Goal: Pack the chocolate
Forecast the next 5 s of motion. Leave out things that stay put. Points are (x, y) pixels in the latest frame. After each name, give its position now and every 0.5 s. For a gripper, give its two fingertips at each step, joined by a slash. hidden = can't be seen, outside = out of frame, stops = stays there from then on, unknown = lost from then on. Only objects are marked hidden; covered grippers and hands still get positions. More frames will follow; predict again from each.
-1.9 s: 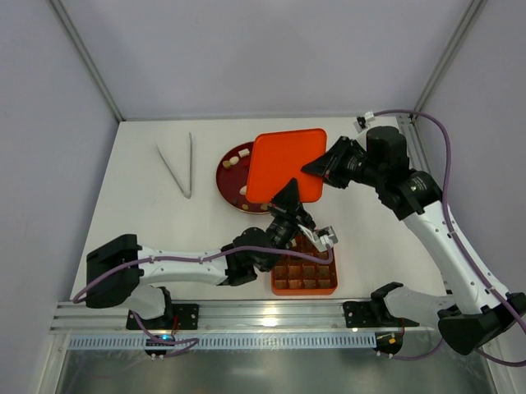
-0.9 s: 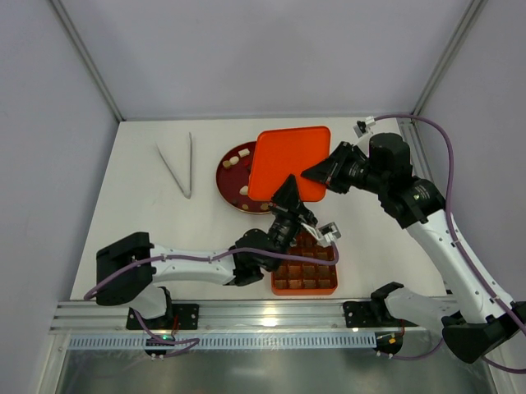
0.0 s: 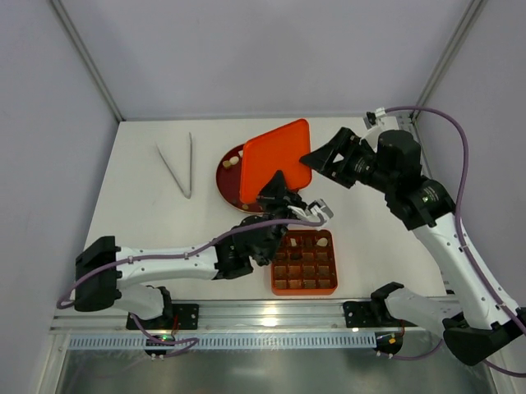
orange square lid: (276, 162) (272, 180) (274, 187) (277, 203) (296, 227) (302, 238) (302, 250) (301, 259) (299, 261) (296, 260) (293, 260)
robot's left gripper: (281, 171)/(283, 173) (279, 187)/(281, 189) (269, 178)/(272, 179) (272, 202)/(273, 201) (286, 215)/(286, 215) (289, 230)/(290, 230) (293, 243)/(293, 242) (290, 250)/(290, 249) (288, 255)/(290, 249) (283, 251)/(287, 243) (279, 255)/(286, 247)
robot's right gripper: (302, 158)/(319, 168) (320, 136)/(342, 147) (331, 142)/(354, 153) (329, 194)/(352, 204) (330, 209)/(353, 220) (329, 219)/(351, 230) (329, 224)/(350, 235) (329, 228)/(349, 239) stops

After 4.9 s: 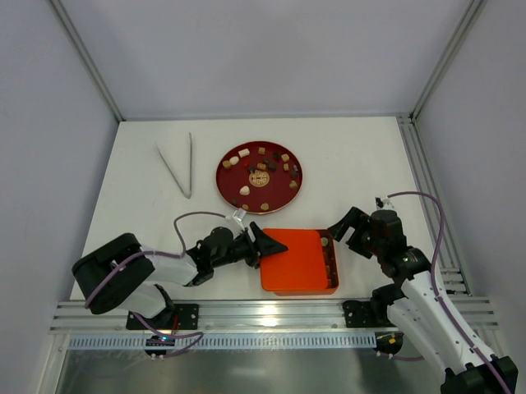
orange chocolate box with compartments: (305, 263) (305, 263) (302, 263) (297, 263) (296, 263) stops
robot's left gripper: (280, 254)/(286, 246) (276, 254)/(286, 247) (272, 255)/(284, 248) (265, 254)/(278, 247) (258, 259)/(272, 252) stops
robot's right gripper: (328, 230)/(348, 241) (328, 230)/(348, 241) (329, 232)/(347, 243) (329, 233)/(347, 244) (328, 238)/(344, 247) (329, 243)/(337, 248) (328, 245)/(332, 248) (326, 247)/(329, 249) (323, 249)/(326, 251) (322, 249)/(326, 251) (322, 241)/(328, 243)

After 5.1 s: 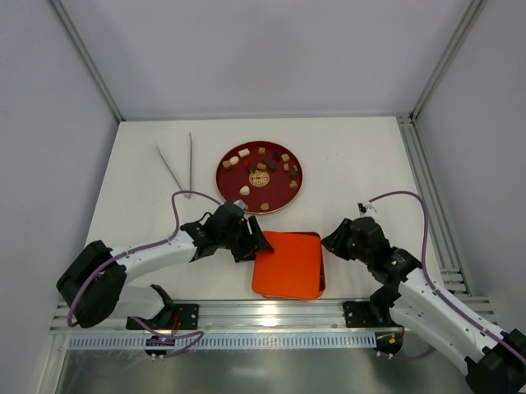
robot's right gripper: (322, 241)/(328, 244) (319, 239)/(325, 241) (316, 239)/(323, 242) (314, 240)/(322, 244) (314, 242)/(323, 245) (314, 244)/(323, 247) (312, 246)/(322, 250) (311, 244)/(322, 248) (310, 239)/(321, 242) (312, 236)/(323, 240) (314, 236)/(326, 239)

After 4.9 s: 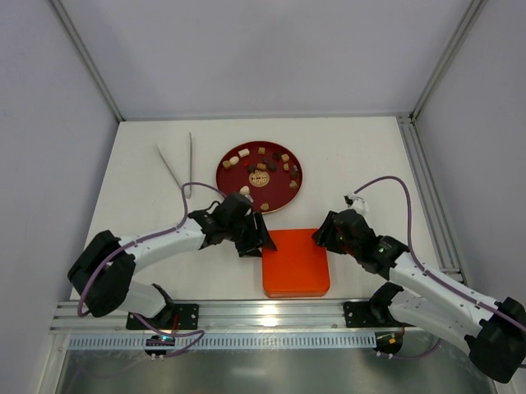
orange square lid: (295, 261) (297, 262) (297, 262) (297, 262) (297, 262) (296, 262) (290, 258) (285, 246) stops
orange chocolate box with compartments: (297, 264) (298, 264) (298, 264) (298, 264) (298, 264) (297, 264) (291, 262) (285, 251) stops
robot's left gripper: (263, 254)/(276, 248) (263, 254)/(276, 249) (262, 254)/(277, 248) (257, 255)/(274, 249) (255, 267)/(271, 261) (260, 275)/(274, 270) (259, 276)/(272, 271) (257, 266)/(267, 260) (256, 262)/(270, 255) (253, 269)/(268, 263) (254, 278)/(268, 272)
robot's right gripper: (313, 236)/(326, 239) (316, 235)/(328, 239) (317, 235)/(331, 240) (318, 240)/(333, 245) (316, 251)/(331, 255) (315, 260)/(329, 265) (310, 262)/(322, 265) (302, 244)/(315, 247) (301, 252)/(318, 255) (302, 259)/(323, 263) (302, 268)/(319, 274)

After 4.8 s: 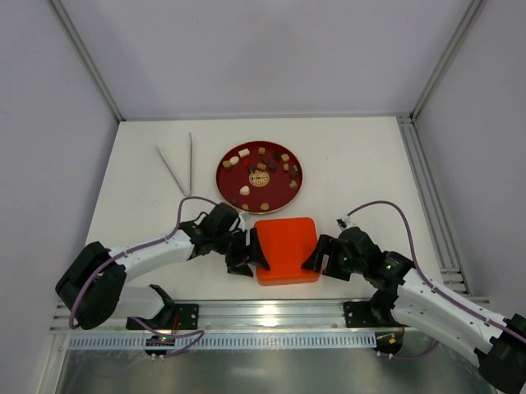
orange square lid: (287, 249) (285, 248) (284, 247) (280, 245) (277, 242) (281, 239) (284, 239) (284, 240) (284, 240) (283, 241) (281, 242)
orange chocolate box with compartments: (288, 253) (286, 252) (284, 251) (280, 250) (278, 246) (281, 244) (284, 243) (284, 244) (284, 244) (283, 245) (281, 246)
robot's left gripper: (254, 274)/(269, 268) (254, 280)/(267, 274) (257, 280)/(267, 275) (258, 282)/(266, 277) (259, 284)/(265, 280) (253, 283)/(262, 278) (248, 264)/(258, 260) (247, 264)/(257, 261) (250, 264)/(260, 261) (253, 266)/(262, 265) (256, 270)/(264, 268)
robot's right gripper: (303, 267)/(322, 272) (302, 267)/(317, 274) (304, 266)/(318, 272) (305, 263)/(317, 268) (304, 260)/(314, 265) (307, 261)/(318, 266) (314, 260)/(328, 264) (316, 254)/(331, 258) (318, 253)/(331, 256) (316, 252)/(327, 254) (310, 249)/(319, 251)

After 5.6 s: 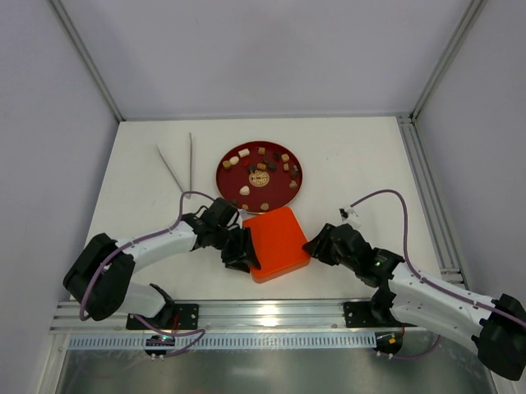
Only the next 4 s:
robot's left gripper: (250, 270)/(259, 267) (247, 269)/(257, 266) (246, 266)/(256, 262) (243, 266)/(253, 262) (244, 267)/(253, 262) (242, 256)/(256, 250) (245, 228)/(257, 221) (246, 227)/(256, 223) (240, 227)/(254, 222)
robot's right gripper: (305, 249)/(312, 252) (304, 253)/(311, 256) (304, 259)/(312, 262) (300, 264)/(308, 267) (300, 263)/(309, 267) (306, 252)/(317, 255) (305, 252)/(318, 254) (310, 257)/(324, 258) (314, 248)/(332, 250)

